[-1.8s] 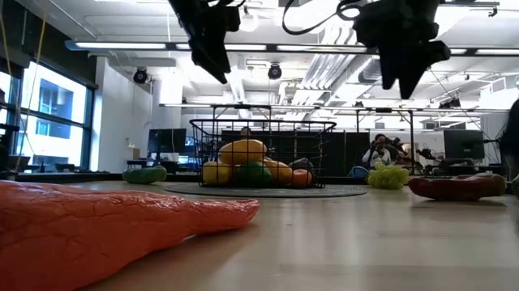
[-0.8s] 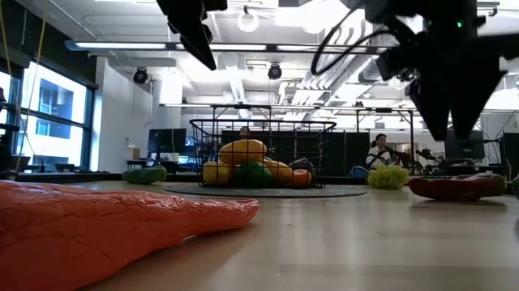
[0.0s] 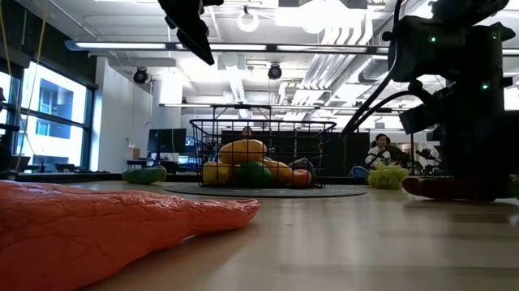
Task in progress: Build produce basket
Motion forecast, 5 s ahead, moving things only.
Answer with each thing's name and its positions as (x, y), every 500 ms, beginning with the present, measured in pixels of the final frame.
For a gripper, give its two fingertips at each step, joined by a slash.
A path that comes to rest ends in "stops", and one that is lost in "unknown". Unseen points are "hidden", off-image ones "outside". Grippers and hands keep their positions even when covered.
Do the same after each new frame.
dark red pepper: (456, 188) (451, 174) (359, 106) (304, 76) (292, 94) (292, 114) (295, 159) (299, 163) stops
robot's left gripper: (213, 64)/(209, 52) (213, 64)/(209, 52) (212, 65)/(211, 59) (217, 63)/(217, 57) (217, 63)/(217, 58) (213, 67)/(215, 63) (212, 68)/(215, 64) (208, 66)/(209, 60) (192, 56)/(197, 42) (182, 35)/(185, 7) (173, 32)/outside
robot's right gripper: (485, 201)/(468, 196) (464, 183)/(461, 183) (349, 104)/(352, 109) (291, 77)/(296, 81) (284, 95)/(288, 98) (285, 123)/(291, 126) (285, 126)/(298, 131) (285, 98)/(299, 108) (286, 73)/(301, 88) (313, 75)/(329, 92) (379, 73)/(390, 94)

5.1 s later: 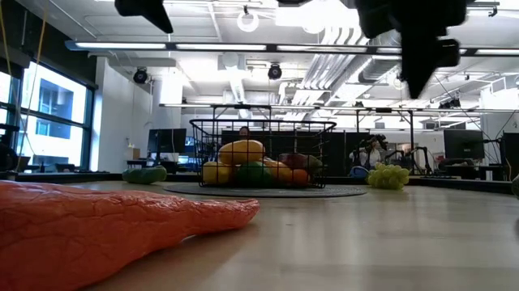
orange carrot: (85, 228) (85, 228) (85, 228) (85, 228) (85, 228) (84, 228) (73, 227) (60, 218) (95, 174) (131, 129) (176, 96)
robot's left gripper: (172, 32)/outside (166, 30)/outside (190, 29)/outside (154, 90)/(195, 50) (169, 137)/(221, 92) (161, 222)/(226, 200) (145, 232)/(186, 232) (135, 233)/(155, 239) (140, 230)/(141, 231) (174, 158)/(175, 158) (220, 103)/(221, 103)
robot's right gripper: (404, 79)/(411, 97) (459, 80)/(456, 97) (432, 89)/(432, 102) (427, 90)/(428, 103) (419, 92)/(421, 103) (420, 93)/(422, 104) (420, 93)/(423, 105) (419, 93)/(422, 104) (419, 93)/(422, 105) (418, 93)/(422, 105) (402, 94)/(413, 104)

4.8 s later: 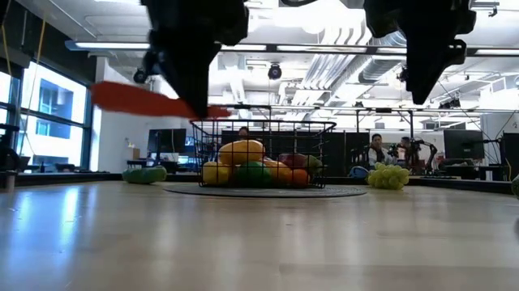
orange carrot: (152, 103) (210, 86) (254, 77) (270, 97) (277, 130) (290, 154) stops
robot's left gripper: (202, 120)/(203, 119) (244, 85)/(245, 84) (274, 58)/(274, 58) (290, 91)/(289, 91) (293, 121)/(291, 124) (295, 115)/(292, 123) (281, 103)/(280, 106) (252, 117)/(248, 115) (233, 134)/(229, 137) (227, 134)/(225, 139) (231, 127)/(227, 130)
robot's right gripper: (411, 93)/(416, 104) (381, 93)/(399, 103) (367, 97)/(390, 107) (359, 97)/(382, 106) (354, 94)/(378, 105) (355, 95)/(379, 105) stops

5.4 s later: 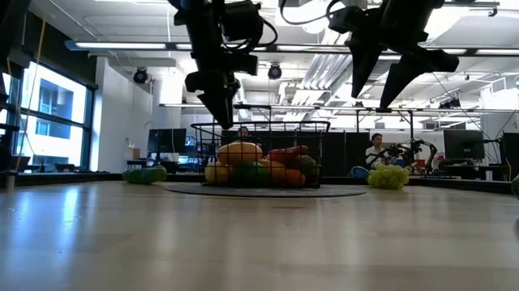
green grape bunch: (388, 177) (388, 177) (388, 177) (388, 177) (388, 177) (388, 177) (388, 177) (389, 177) (390, 175) (385, 162) (352, 110)
robot's left gripper: (230, 127)/(227, 129) (229, 127)/(226, 127) (236, 118)/(233, 118) (232, 89)/(231, 88) (217, 77)/(217, 77) (214, 73)/(215, 73) (216, 72)/(217, 72) (211, 74)/(214, 74) (211, 74)/(214, 74) (211, 75)/(213, 74) (204, 78)/(206, 78)
robot's right gripper: (354, 99)/(378, 108) (355, 100)/(380, 109) (354, 102)/(378, 110) (356, 100)/(379, 107) (363, 104)/(384, 108) (373, 116)/(396, 118) (371, 141)/(393, 143) (372, 173)/(395, 172) (382, 182)/(393, 181) (383, 164)/(383, 164) (350, 102)/(350, 102)

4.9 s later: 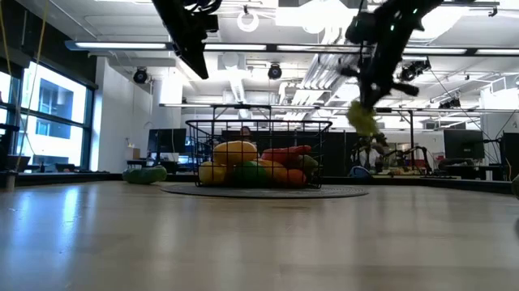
green grape bunch: (362, 119) (311, 74) (296, 112) (295, 134) (297, 144) stops
robot's left gripper: (205, 78)/(206, 78) (195, 81)/(201, 81) (191, 85)/(198, 83) (183, 91)/(192, 87) (176, 100)/(183, 97) (165, 103)/(168, 102) (165, 103)/(159, 103) (174, 106)/(164, 106) (169, 137)/(157, 136) (151, 142)/(153, 143) (142, 142)/(160, 144)
robot's right gripper: (360, 117)/(361, 117) (312, 70)/(312, 70) (295, 106)/(295, 106) (294, 130)/(295, 131) (288, 126)/(299, 132) (291, 98)/(303, 107) (297, 89)/(308, 97) (302, 93)/(312, 101) (303, 93)/(312, 101) (306, 96)/(315, 104) (306, 96)/(315, 104)

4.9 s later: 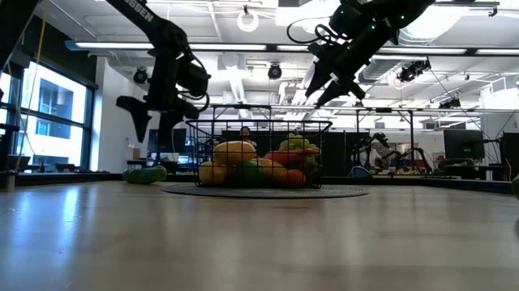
green cucumber: (144, 175) (144, 175) (144, 175) (144, 175) (144, 175) (144, 175) (144, 175) (144, 175) (144, 176) (141, 175) (145, 162)
robot's left gripper: (140, 142)/(157, 144) (145, 143)/(162, 145) (126, 149)/(147, 153) (129, 158)/(150, 162) (132, 159)/(151, 162) (132, 159)/(151, 162) (135, 170)/(153, 171) (131, 169)/(150, 171) (129, 180)/(149, 183) (132, 180)/(143, 182) (139, 159)/(150, 161)
robot's right gripper: (306, 96)/(315, 104) (306, 96)/(315, 104) (306, 96)/(313, 103) (309, 99)/(316, 106) (310, 101)/(317, 107) (311, 102)/(318, 108) stops

